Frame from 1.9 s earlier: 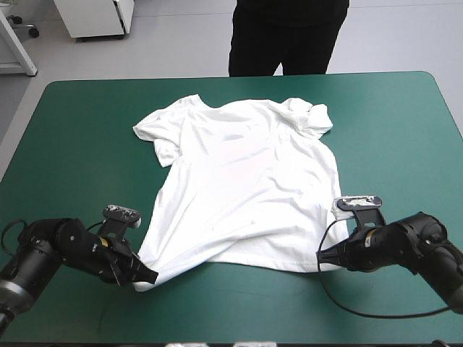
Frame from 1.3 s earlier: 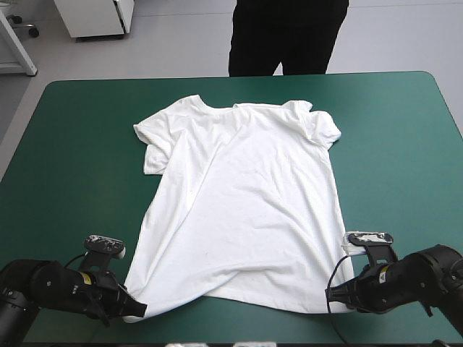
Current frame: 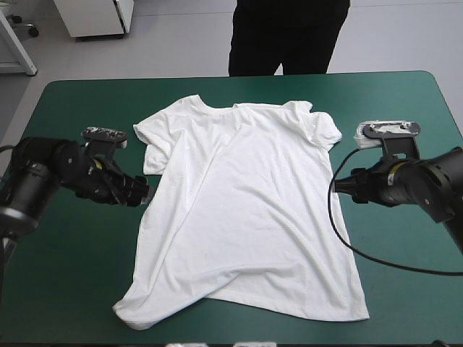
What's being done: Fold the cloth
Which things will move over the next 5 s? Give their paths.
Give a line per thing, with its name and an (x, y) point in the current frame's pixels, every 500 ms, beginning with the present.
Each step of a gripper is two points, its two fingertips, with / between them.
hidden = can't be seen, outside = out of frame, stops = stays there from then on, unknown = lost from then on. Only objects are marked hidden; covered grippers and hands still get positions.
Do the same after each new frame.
white T-shirt: (241, 213) (241, 213) (241, 213) (241, 213) (241, 213) (241, 213) (241, 213) (241, 213) (241, 213) (241, 205) (241, 178)
left gripper: (135, 204)/(151, 194) (147, 184)/(166, 178) (148, 185)/(170, 185) (149, 187)/(174, 192) (158, 188)/(164, 190) (159, 189)/(162, 190) (159, 189)/(162, 190) (159, 189)/(162, 190) (161, 190)/(164, 191) (159, 178)/(162, 179) (144, 124)/(147, 124)
right gripper: (355, 200)/(364, 192) (353, 187)/(363, 179) (353, 187)/(363, 180) (352, 187)/(362, 180) (347, 186)/(361, 181) (328, 164)/(351, 162) (322, 164)/(344, 163) (318, 170)/(339, 169) (317, 173)/(331, 173) (326, 163)/(329, 163) (348, 121)/(351, 122)

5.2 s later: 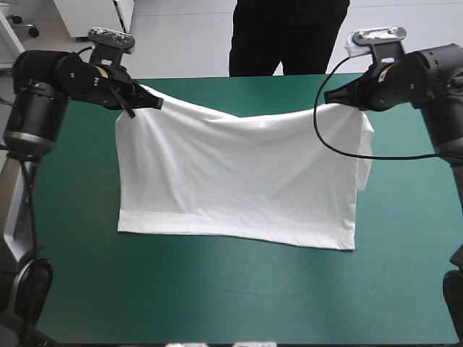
white T-shirt: (242, 169) (238, 127) (237, 114) (238, 95) (239, 110) (238, 153) (242, 187) (243, 211) stops
left gripper: (139, 106)/(142, 106) (113, 79)/(116, 79) (120, 61)/(122, 61) (133, 49)/(136, 49) (144, 95)/(147, 95) (143, 169)/(146, 170) (134, 234)/(137, 235) (125, 270)/(140, 271) (127, 249)/(146, 246) (128, 232)/(145, 224) (123, 227)/(141, 218)
right gripper: (356, 107)/(359, 108) (364, 72)/(367, 72) (355, 60)/(358, 60) (345, 53)/(348, 54) (338, 99)/(341, 100) (335, 173)/(338, 174) (346, 234)/(349, 235) (343, 266)/(362, 266) (349, 244)/(373, 241) (354, 224)/(376, 222) (352, 216)/(375, 217)

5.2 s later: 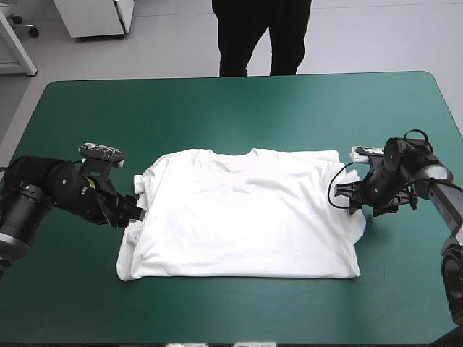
left gripper: (122, 226)/(139, 215) (122, 226)/(139, 215) (122, 226)/(139, 215) (122, 226)/(139, 215) (122, 226)/(139, 215) (122, 226)/(139, 215) (121, 226)/(137, 216) (118, 251)/(134, 247) (118, 271)/(136, 272) (125, 275)/(137, 277) (131, 276)/(135, 278)
right gripper: (351, 213)/(375, 215) (354, 216)/(368, 218) (353, 218)/(357, 218) (321, 211)/(324, 212) (298, 211)/(308, 210) (294, 206)/(316, 204) (323, 213)/(347, 211) (342, 234)/(365, 232) (344, 241)/(367, 239) stops

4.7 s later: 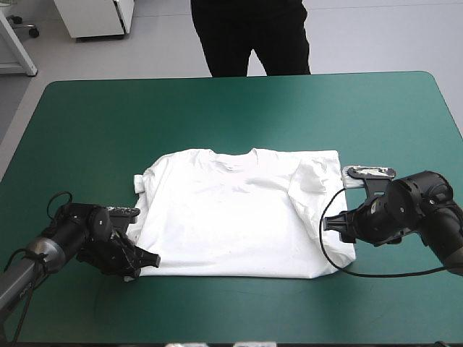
white T-shirt: (239, 215) (239, 215) (239, 215) (240, 215) (240, 214) (240, 186) (238, 174) stops
left gripper: (128, 275)/(136, 278) (132, 276)/(135, 278) (132, 276)/(135, 278) (133, 275)/(135, 277) (134, 271)/(137, 273) (138, 205)/(141, 206) (147, 165)/(150, 166) (159, 153)/(162, 154) (156, 153)/(174, 154) (183, 146)/(196, 143) (227, 160)/(231, 159)
right gripper: (344, 241)/(366, 239) (341, 245)/(364, 244) (340, 261)/(362, 261) (337, 269)/(355, 269) (337, 261)/(340, 262) (343, 203)/(346, 204) (343, 159)/(346, 160) (336, 154)/(339, 155) (325, 157)/(346, 158) (331, 151)/(355, 154) (331, 152)/(355, 156)

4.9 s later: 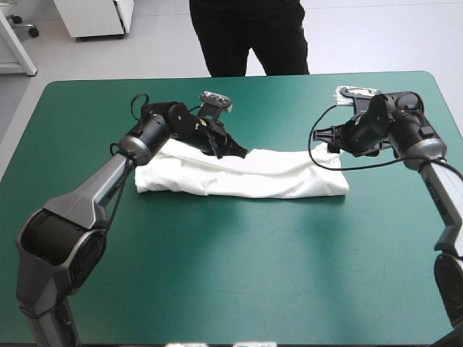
white T-shirt: (240, 173) (240, 173) (240, 173) (239, 173) (236, 171) (230, 167) (226, 164) (220, 163) (210, 165) (199, 166) (195, 168)
left gripper: (224, 154)/(229, 153) (237, 178)/(240, 178) (239, 183)/(243, 183) (239, 187)/(243, 187) (239, 187)/(243, 187) (239, 187)/(243, 187) (237, 185)/(240, 185) (210, 182)/(214, 181) (167, 200)/(172, 197) (136, 216)/(141, 210) (132, 219)/(137, 212)
right gripper: (330, 153)/(354, 155) (335, 151)/(359, 156) (327, 171)/(352, 176) (321, 176)/(337, 180) (313, 169)/(318, 170) (297, 153)/(301, 155) (286, 142)/(289, 145) (270, 142)/(273, 144) (238, 146)/(241, 147) (212, 151)/(218, 152) (223, 161)/(239, 159)

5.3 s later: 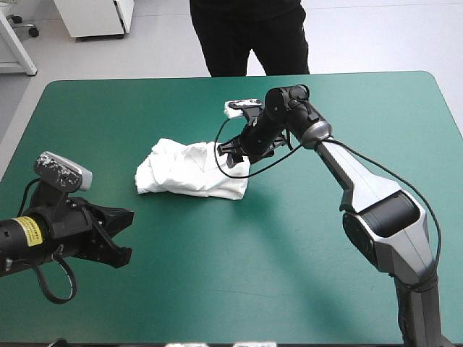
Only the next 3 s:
white T-shirt: (193, 169) (193, 169) (193, 169) (217, 172) (281, 180) (345, 189) (384, 194)
right gripper: (229, 167)/(251, 163) (232, 171)/(247, 168) (235, 174)/(243, 173) (261, 182)/(264, 182) (324, 197)/(327, 198) (388, 213)/(391, 214) (426, 222)/(429, 223)

